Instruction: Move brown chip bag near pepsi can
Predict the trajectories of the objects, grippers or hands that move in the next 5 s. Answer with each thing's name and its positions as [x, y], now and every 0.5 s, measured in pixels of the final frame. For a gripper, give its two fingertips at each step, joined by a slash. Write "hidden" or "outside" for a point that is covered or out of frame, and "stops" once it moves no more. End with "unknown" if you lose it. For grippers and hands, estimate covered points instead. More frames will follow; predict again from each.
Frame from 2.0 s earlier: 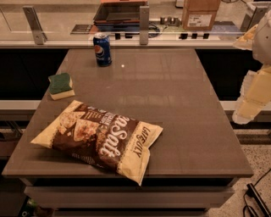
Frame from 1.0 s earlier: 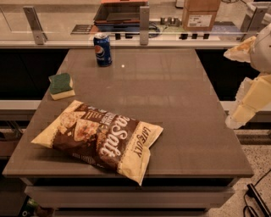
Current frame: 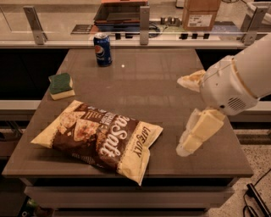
robot gripper: [181, 153]/[178, 81] [158, 161]/[164, 89] [143, 163]/[152, 95] [135, 163]/[142, 101] [130, 164]/[135, 105] [123, 168]/[129, 110] [113, 174]/[124, 117] [111, 170]/[121, 119] [111, 163]/[118, 124] [111, 157]/[117, 132] [111, 154]/[116, 135]

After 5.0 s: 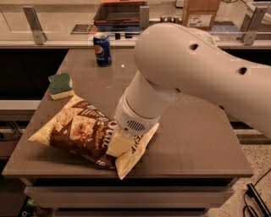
brown chip bag: [97, 135] [97, 131] [100, 120] [105, 104] [108, 85] [120, 68] [129, 54] [136, 48] [139, 46] [140, 51] [140, 54]
robot gripper: [111, 154]/[116, 135] [113, 146]/[118, 129] [116, 132]/[122, 116] [119, 114]/[125, 99] [122, 94]/[127, 80] [130, 74]/[134, 62] [136, 60]/[139, 49] [141, 53]/[143, 43] [144, 51]/[145, 42] [142, 57]/[144, 47] [142, 60]/[144, 51]

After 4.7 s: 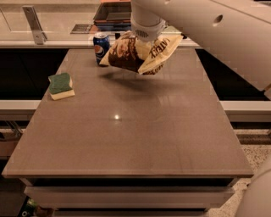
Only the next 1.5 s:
brown chip bag: [140, 53] [140, 55] [141, 57] [141, 59]
robot gripper: [142, 58]/[144, 49] [143, 61]/[144, 51] [143, 63]/[145, 54] [144, 64]/[145, 55]

